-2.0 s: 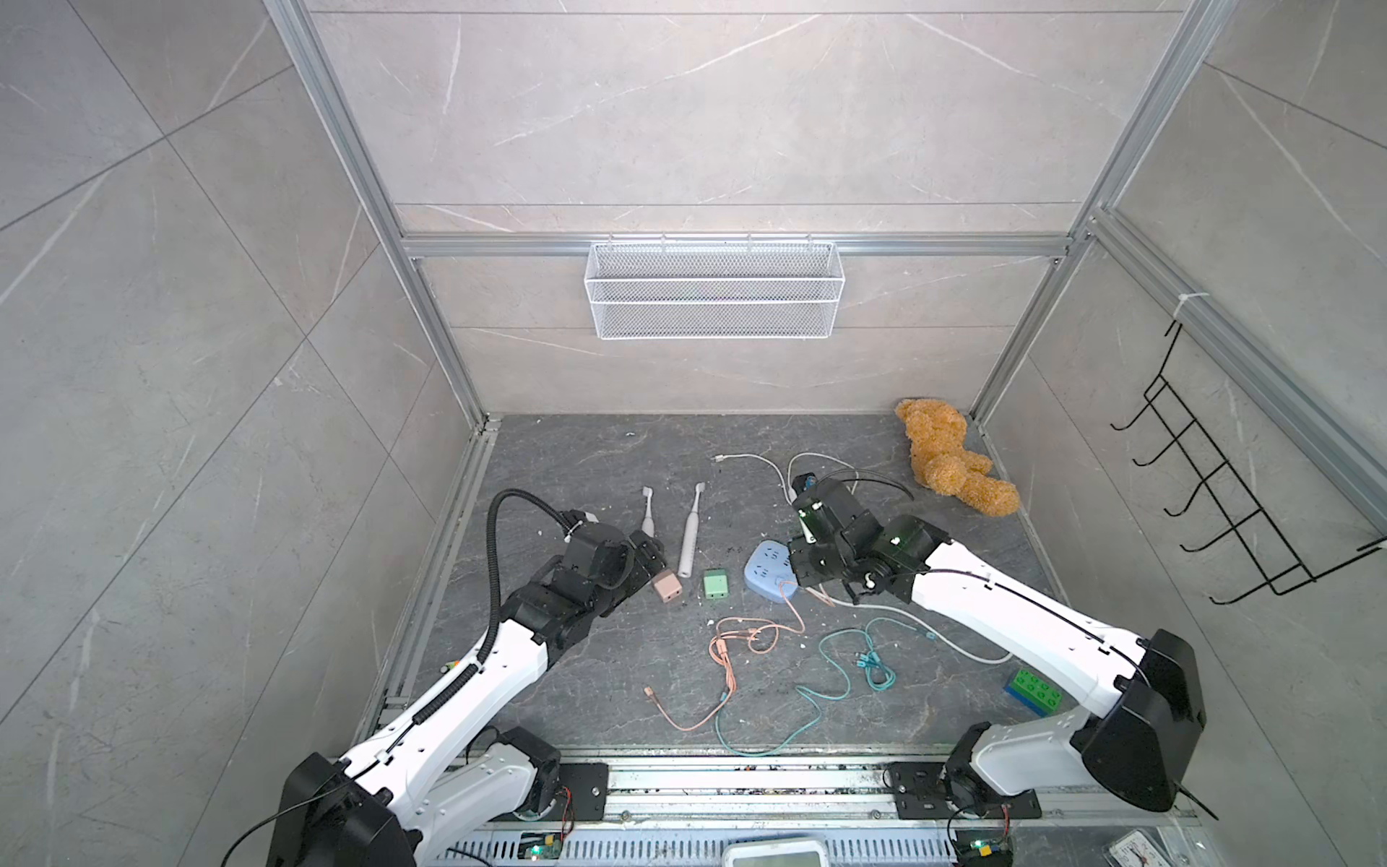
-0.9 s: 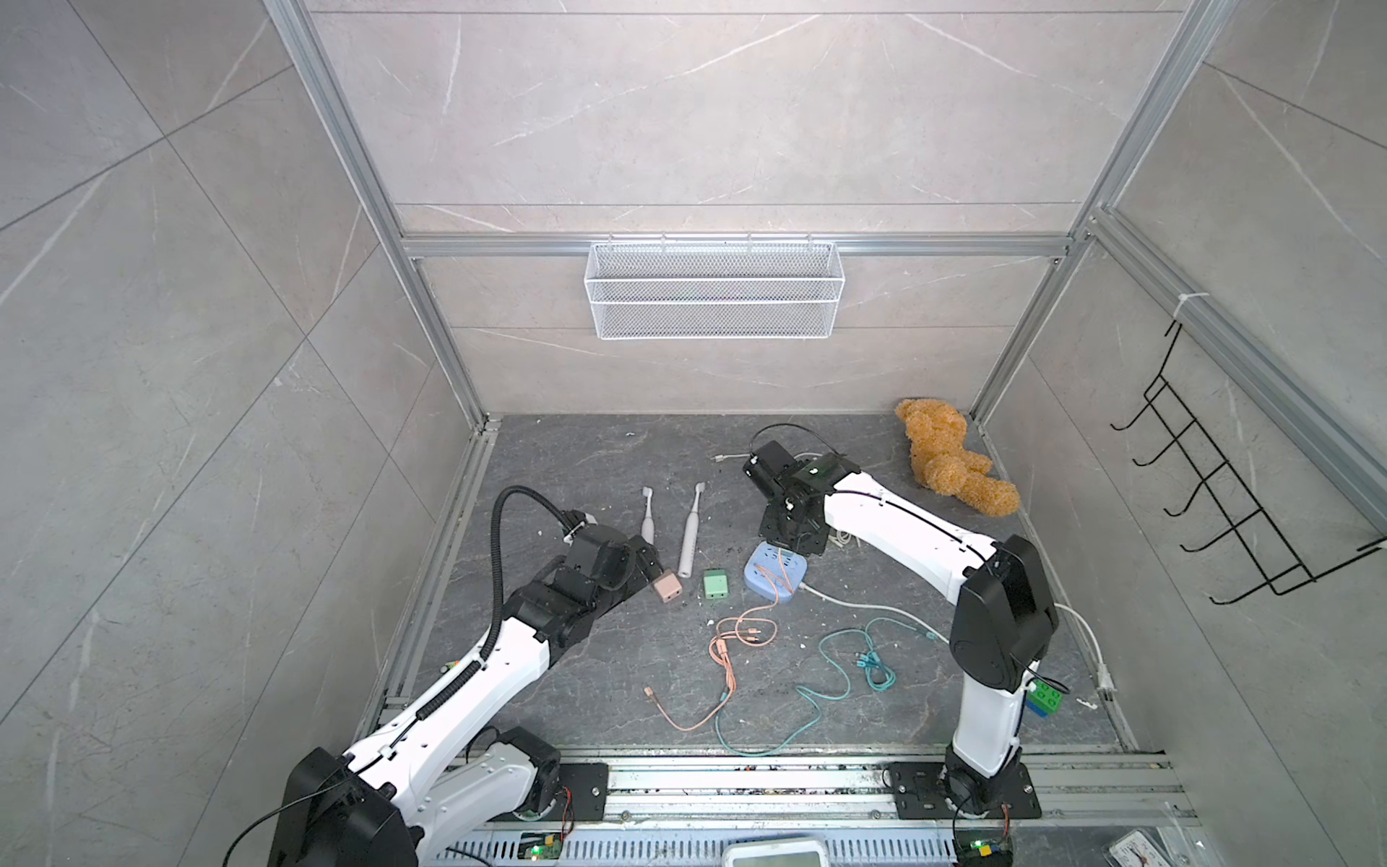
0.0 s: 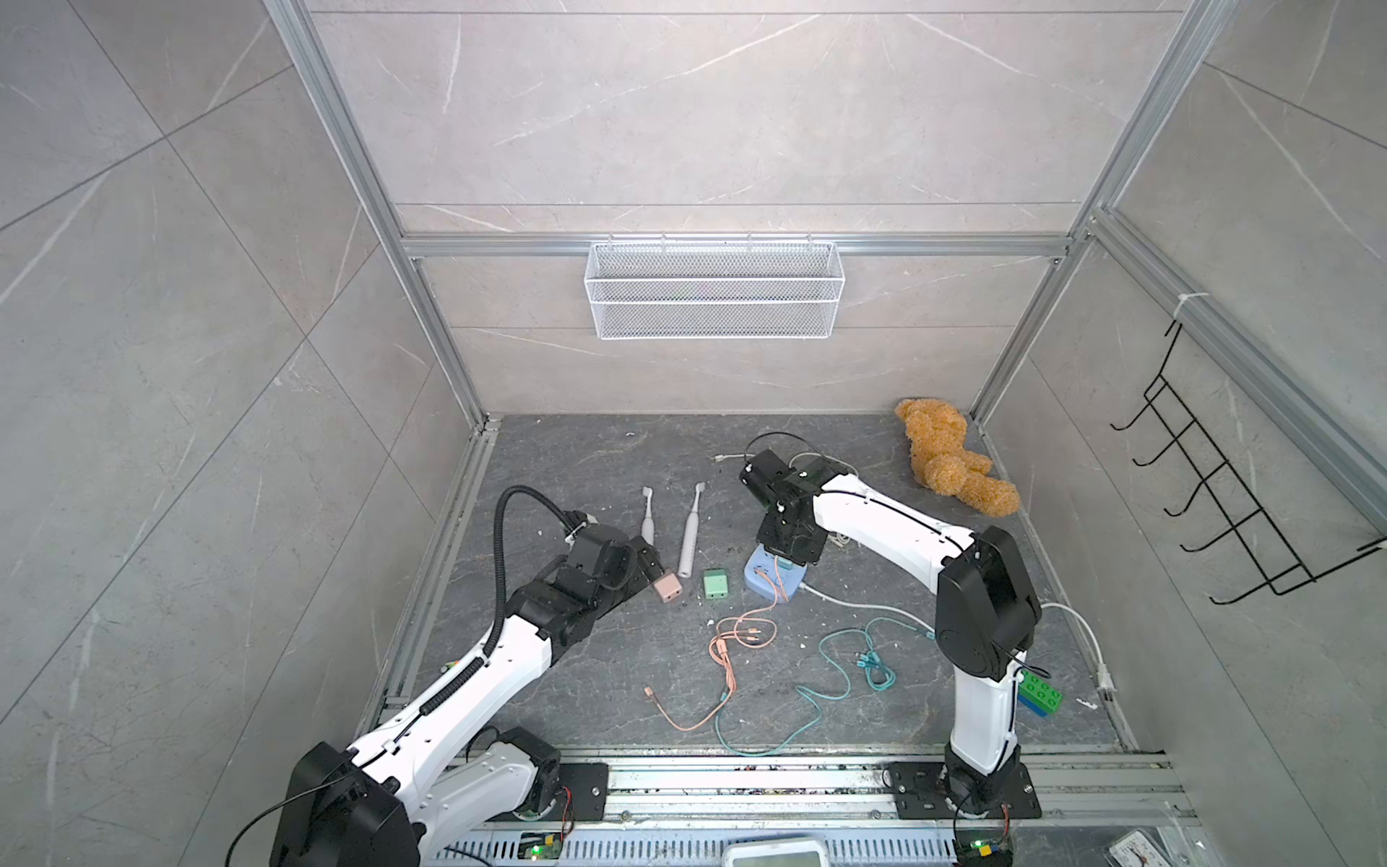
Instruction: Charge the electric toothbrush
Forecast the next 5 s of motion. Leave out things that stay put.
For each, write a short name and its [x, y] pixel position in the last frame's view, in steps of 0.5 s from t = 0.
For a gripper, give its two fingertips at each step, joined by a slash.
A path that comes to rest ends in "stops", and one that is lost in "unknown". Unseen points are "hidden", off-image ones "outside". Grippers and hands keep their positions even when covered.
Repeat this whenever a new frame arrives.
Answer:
robot's left gripper: [614, 581]/[655, 552] [615, 583]/[656, 554] [617, 584]/[658, 555] [622, 588]/[663, 560] [623, 589]/[664, 560] [618, 589]/[659, 560] [582, 588]/[622, 552] [548, 607]/[583, 562] stops
robot's right gripper: [782, 551]/[795, 556] [782, 552]/[795, 558] [783, 551]/[795, 558] [786, 549]/[798, 556] [788, 538]/[801, 541] [777, 517]/[812, 525] [772, 533]/[811, 536] [664, 677]/[686, 651] [643, 713]/[662, 685] [650, 703]/[662, 685] [654, 695]/[656, 692]

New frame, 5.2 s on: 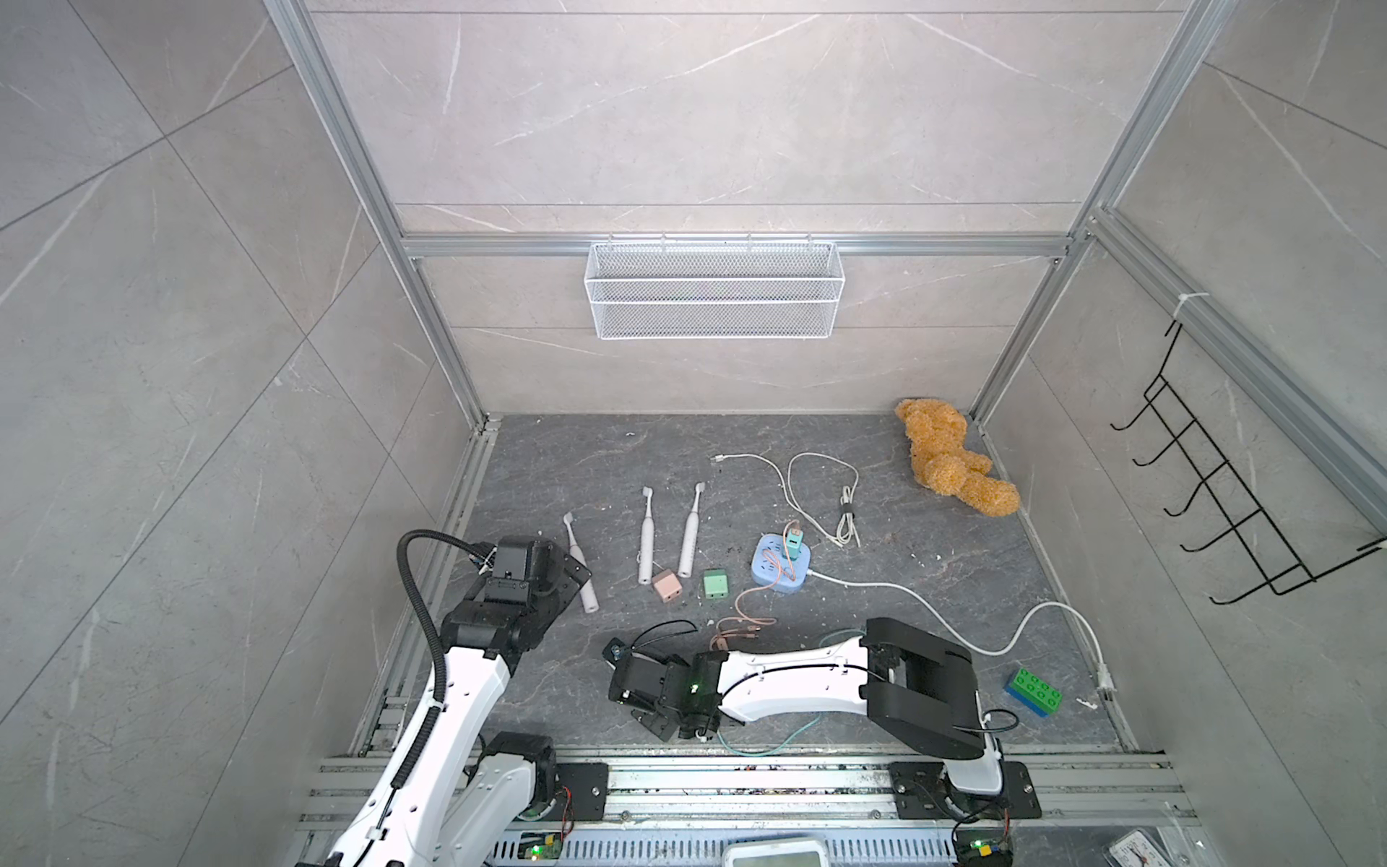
robot's left gripper: [540, 611]/[575, 565] [540, 611]/[574, 565] [540, 612]/[574, 566] [577, 626]/[604, 581] [584, 633]/[610, 589] [582, 632]/[608, 588] [597, 650]/[621, 605] [625, 667]/[646, 628] [623, 673]/[646, 634] [623, 674]/[646, 635] [640, 670]/[663, 633]
robot's right gripper: [654, 694]/[655, 691] [650, 693]/[655, 685] [646, 686]/[648, 682] [669, 679]/[670, 678] [658, 696]/[674, 678] [664, 687]/[671, 680] [665, 685]/[666, 684] [669, 691]/[674, 685] [670, 717]/[682, 703] [673, 707]/[675, 705] [674, 700]/[676, 698]

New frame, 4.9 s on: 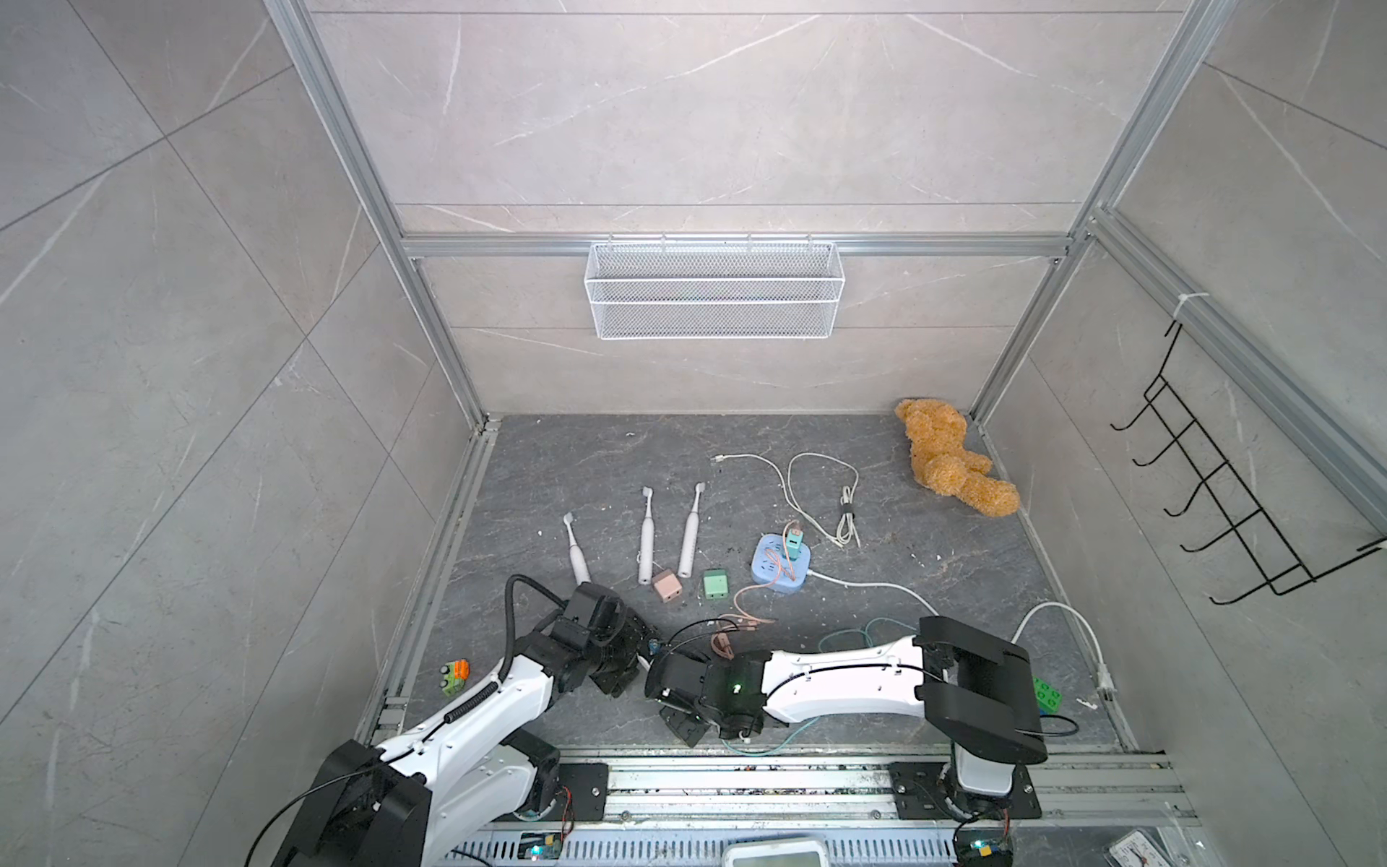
robot's left gripper: [638, 670]/[661, 633] [646, 670]/[660, 648] [644, 664]/[655, 645] [645, 659]/[651, 648] [646, 656]/[648, 652] [640, 654]/[642, 651] [648, 643]/[650, 640] [651, 649]/[652, 646] [643, 653]/[656, 633] [569, 619]/[593, 581] [584, 558]/[613, 528]
robot's right gripper: [676, 703]/[677, 702] [667, 689]/[668, 687] [669, 687]/[670, 686] [668, 688]/[670, 686] [665, 689]/[666, 687] [665, 690]/[666, 689] [663, 686]/[670, 670] [649, 660]/[653, 653] [651, 657]/[653, 653] [660, 663]/[662, 659] [691, 639]/[694, 636]

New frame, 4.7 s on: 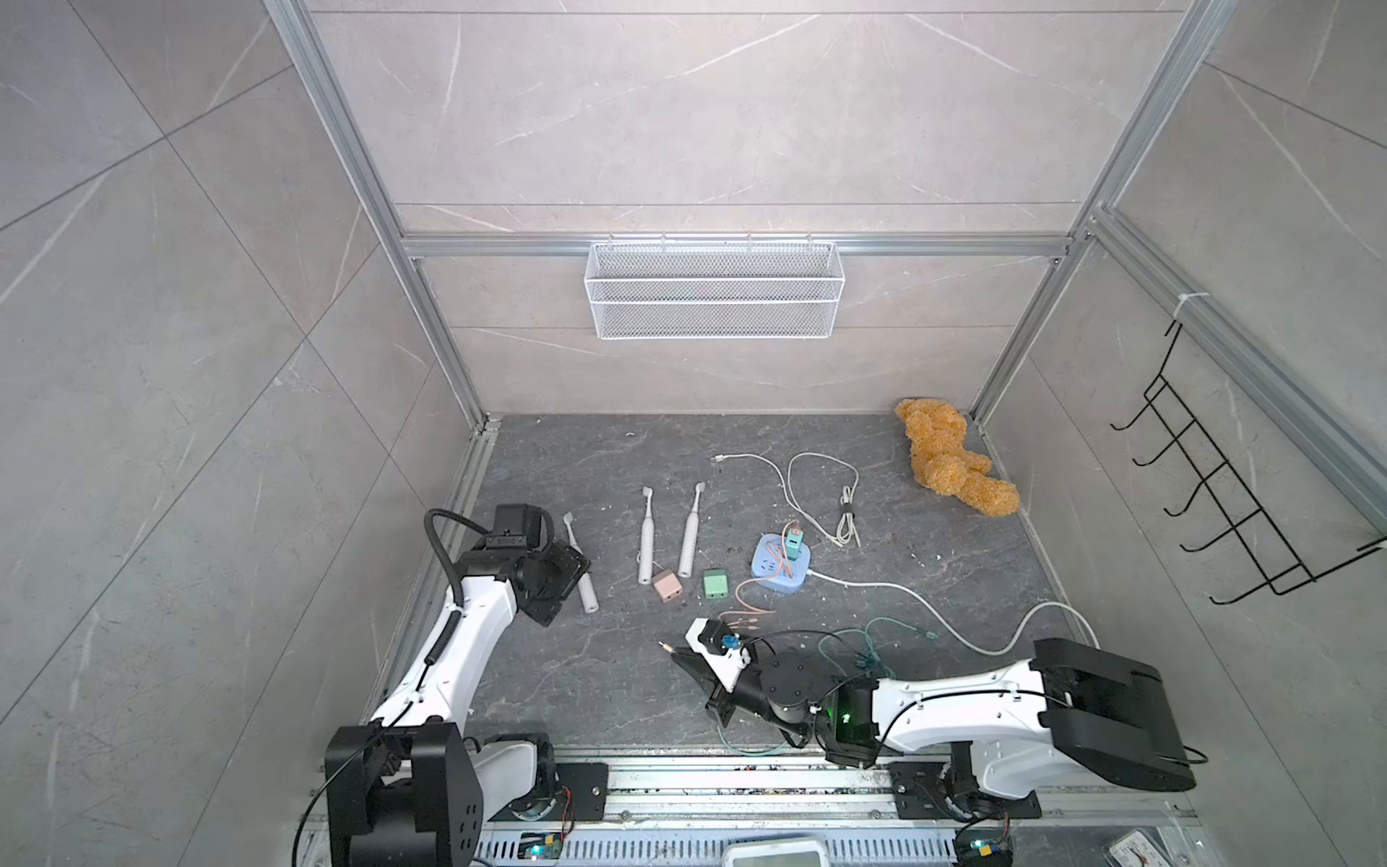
robot's left gripper: [561, 602]/[586, 567] [627, 529]/[658, 505] [675, 529]/[702, 515] [682, 543]/[706, 534] [686, 547]/[699, 543] [683, 552]/[693, 548] [679, 518]/[688, 511] [680, 555]/[687, 545] [680, 557]/[683, 547] [678, 537]/[679, 529] [677, 534]/[677, 527]
robot's right gripper: [673, 656]/[675, 653] [703, 636]/[705, 633] [719, 636]/[721, 634] [721, 636]/[724, 634] [722, 637]/[724, 635] [724, 636]/[727, 633] [730, 619]/[733, 617] [725, 605]/[728, 604] [726, 587]/[727, 587] [720, 581]/[720, 582] [717, 580]/[717, 581]

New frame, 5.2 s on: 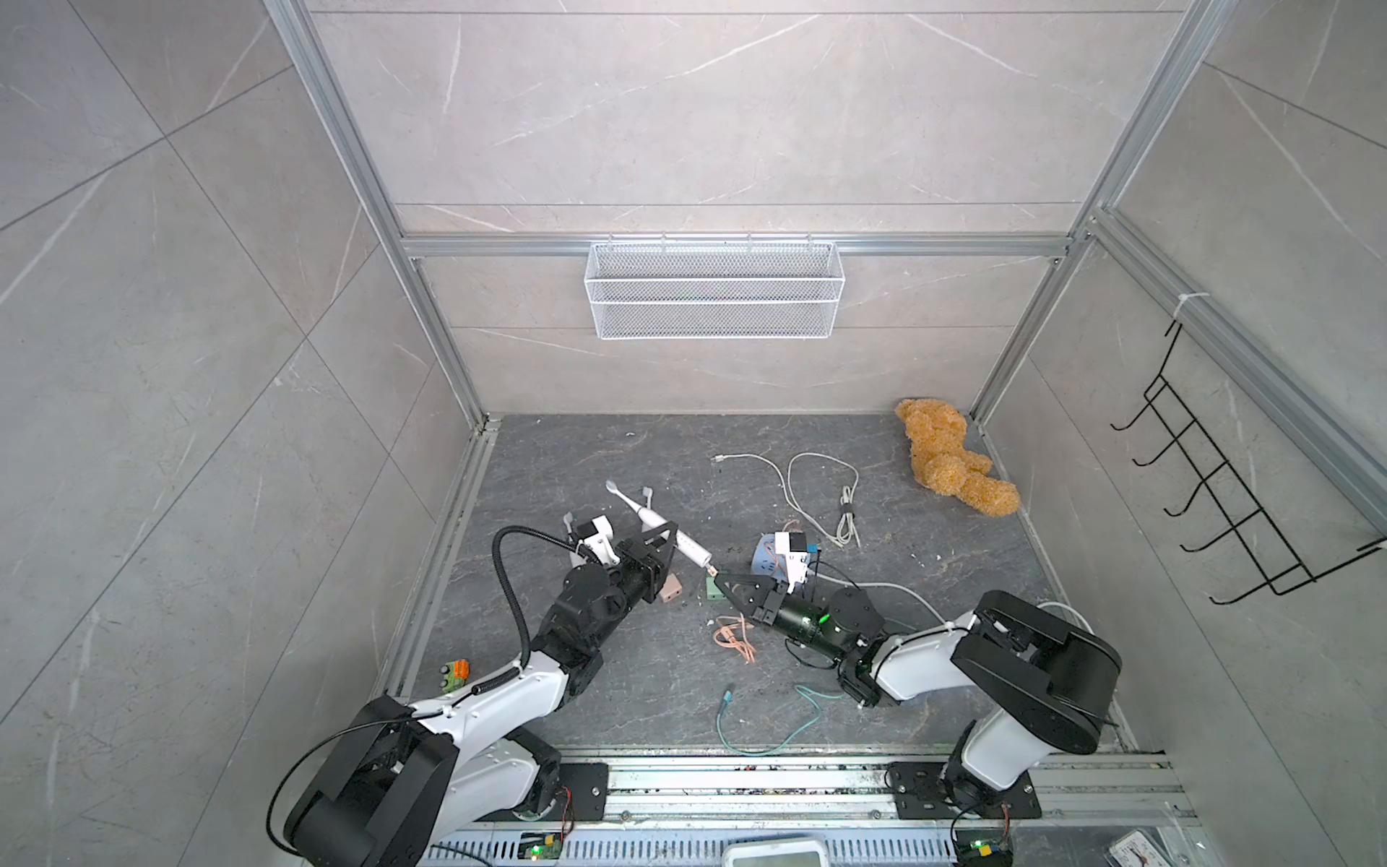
white electric toothbrush: [663, 529] [662, 526] [660, 524] [663, 519] [664, 512] [668, 502] [668, 499] [666, 503] [668, 507] [657, 373] [652, 332]
orange charging cable: [737, 629] [739, 626] [739, 622] [742, 619] [744, 613] [745, 610] [746, 611] [747, 615] [746, 618] [698, 544] [698, 509]
robot's left gripper: [676, 534]/[677, 526] [676, 533]/[676, 526] [674, 529]/[674, 522] [680, 525]/[680, 519] [681, 521]/[682, 515] [687, 509]/[687, 504] [687, 510]/[687, 505] [692, 518]/[694, 513] [677, 516]/[680, 510] [664, 386]/[673, 379] [655, 343]/[664, 336]
robot's right gripper: [716, 579]/[716, 579] [715, 574]/[715, 574] [715, 568]/[715, 569] [722, 562]/[722, 563] [722, 558]/[722, 559] [721, 550]/[720, 552] [723, 551]/[722, 552] [730, 545]/[728, 548] [748, 540]/[748, 543] [784, 523]/[797, 520] [801, 537]/[817, 532]

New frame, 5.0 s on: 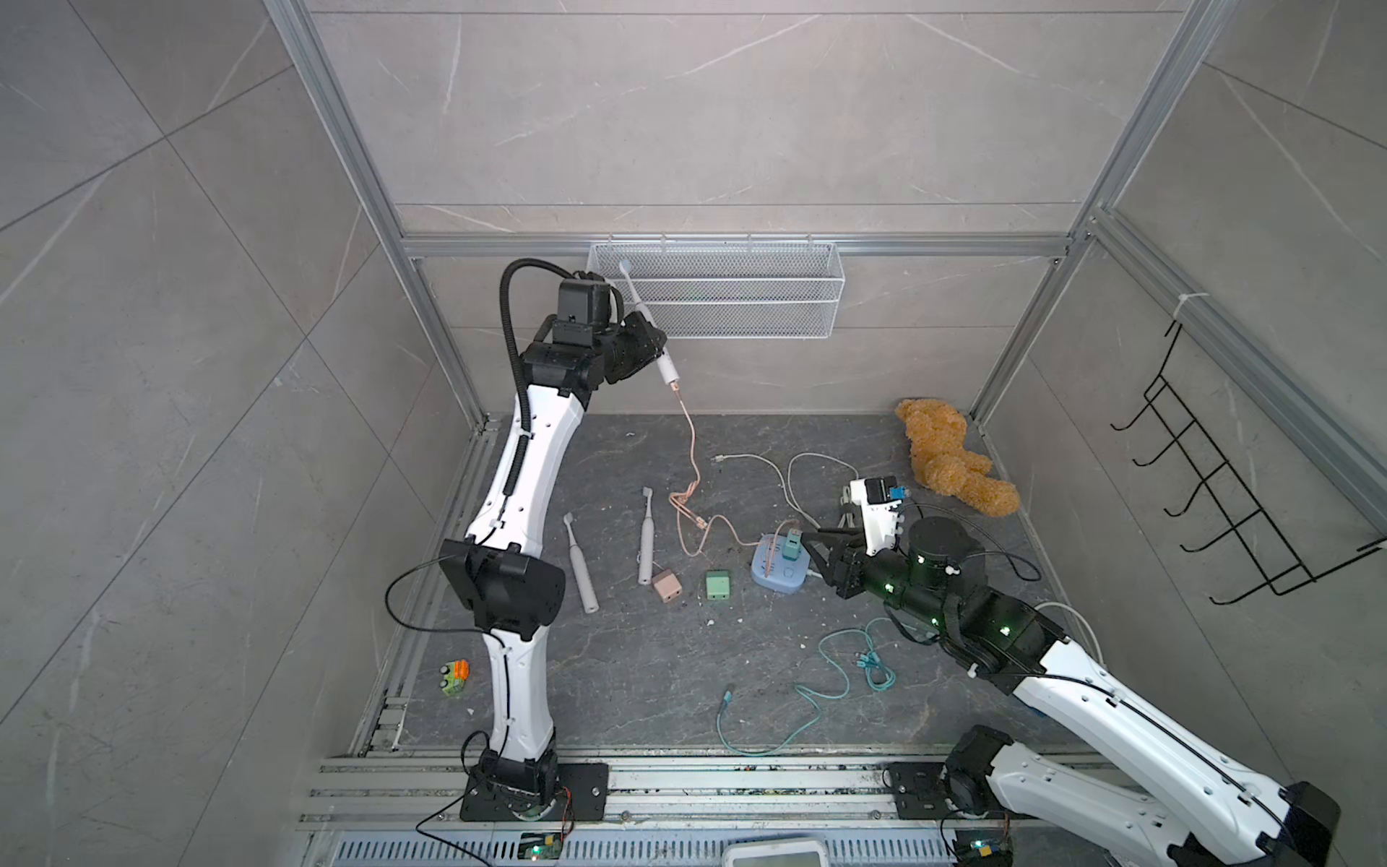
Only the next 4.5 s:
white electric toothbrush: [652, 332] [667, 419] [682, 455] [687, 473] stops
orange charging cable: [698, 509] [693, 521] [696, 531] stops
robot's left gripper: [655, 343]/[664, 336] [685, 426]/[694, 420] [686, 464]/[694, 457] [694, 480]/[702, 473] [682, 484]/[712, 460] [644, 447]/[686, 415] [612, 525]/[652, 489] [593, 544]/[632, 506] stops
robot's right gripper: [801, 537]/[817, 532] [806, 541]/[823, 536] [801, 551]/[817, 547] [802, 558]/[820, 556] [786, 510]/[813, 506] [725, 459]/[747, 444] [720, 465]/[735, 447] [716, 474]/[730, 457] [718, 471]/[722, 466] [726, 462]/[737, 450]

